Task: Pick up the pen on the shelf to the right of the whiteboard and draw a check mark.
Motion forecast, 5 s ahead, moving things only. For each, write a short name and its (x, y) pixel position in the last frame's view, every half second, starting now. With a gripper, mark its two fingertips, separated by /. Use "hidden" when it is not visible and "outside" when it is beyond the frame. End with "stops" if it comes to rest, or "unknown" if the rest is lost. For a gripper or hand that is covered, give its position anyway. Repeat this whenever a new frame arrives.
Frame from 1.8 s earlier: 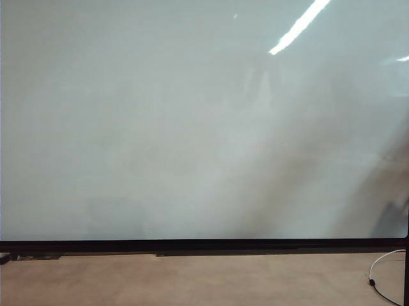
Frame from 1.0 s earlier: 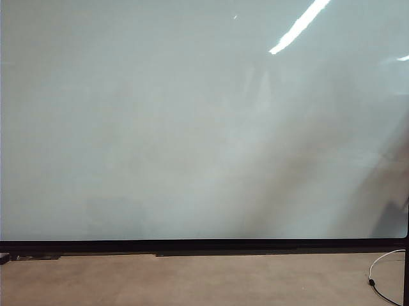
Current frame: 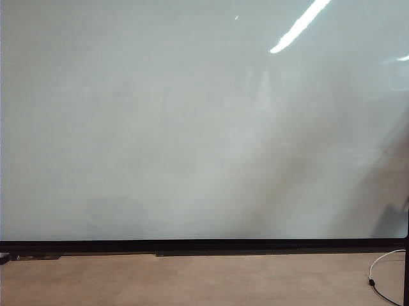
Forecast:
white marker pen: hidden hidden hidden hidden (355, 76) (288, 85) (259, 92) (257, 92) (255, 95) (257, 103) (262, 113)
robot's right gripper: outside outside outside outside (376, 67)/(381, 68) (300, 76)/(304, 77) (259, 88)/(263, 89) (259, 82)/(263, 82) (265, 90)/(268, 91) (268, 97)/(272, 97) (272, 105)/(276, 105)

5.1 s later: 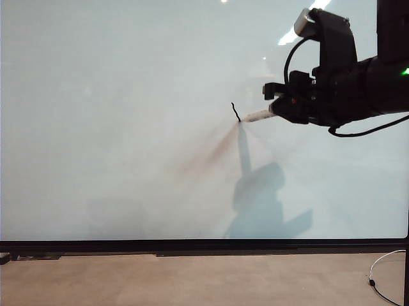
white marker pen: (263, 115) (265, 120) (268, 123) (272, 121) (282, 114) (287, 115) (292, 115) (294, 108) (285, 104) (296, 82) (313, 57)
robot's right gripper: (274, 108)/(278, 109) (279, 116)/(283, 116) (280, 116)/(284, 117) (284, 110)/(288, 110) (291, 98)/(295, 98) (296, 100)/(300, 100) (299, 99)/(303, 99) (304, 91)/(308, 91) (291, 97)/(295, 97) (303, 64)/(307, 64) (320, 37)/(324, 37)

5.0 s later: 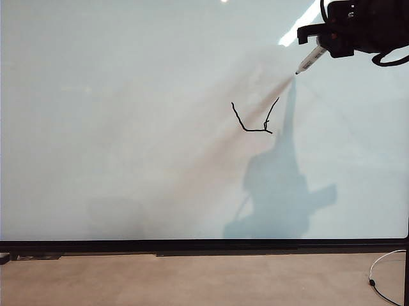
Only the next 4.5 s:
white marker pen: (314, 56) (321, 53) (347, 45) (392, 36) hidden (405, 85) hidden hidden hidden hidden
robot's right gripper: (320, 37)/(325, 37) (328, 27)/(333, 27) (357, 16)/(362, 16) outside outside outside outside outside outside outside

